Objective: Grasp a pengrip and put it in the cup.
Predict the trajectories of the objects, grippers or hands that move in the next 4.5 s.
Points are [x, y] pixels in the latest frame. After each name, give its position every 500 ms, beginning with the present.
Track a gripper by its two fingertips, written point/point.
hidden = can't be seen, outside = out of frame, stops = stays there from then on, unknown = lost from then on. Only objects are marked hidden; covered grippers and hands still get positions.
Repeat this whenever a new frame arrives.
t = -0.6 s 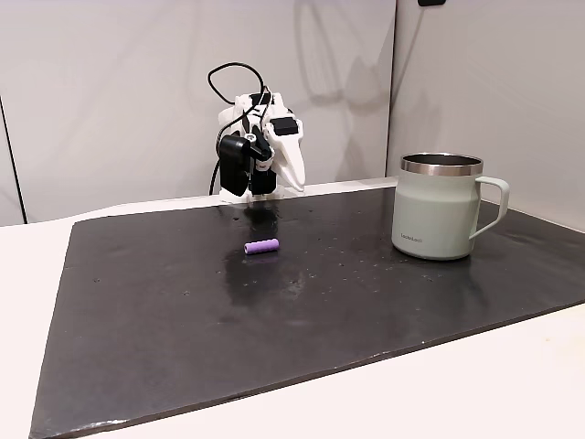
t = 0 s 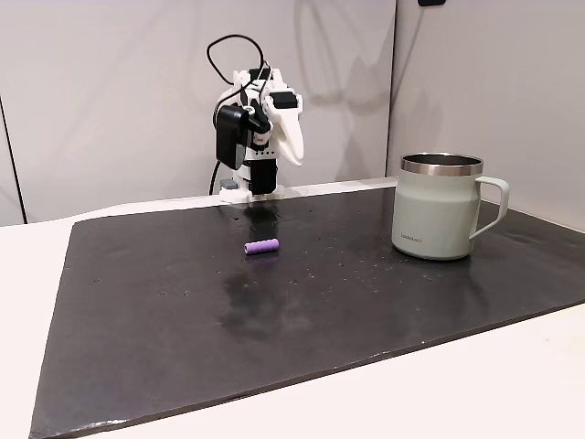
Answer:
purple pen grip: [261, 246] [261, 246] [261, 246] [261, 246] [261, 245] [260, 242] [255, 191] [241, 107] [321, 118] [400, 122]
white robot gripper: [301, 164]/[296, 163] [289, 154]/[281, 159] [277, 157]/[267, 164] [268, 212]/[258, 205] [268, 242]/[257, 230] [261, 246]/[256, 237] [256, 197]/[253, 189] [241, 111]/[242, 106] [324, 121]/[316, 116] [405, 125]/[392, 120]

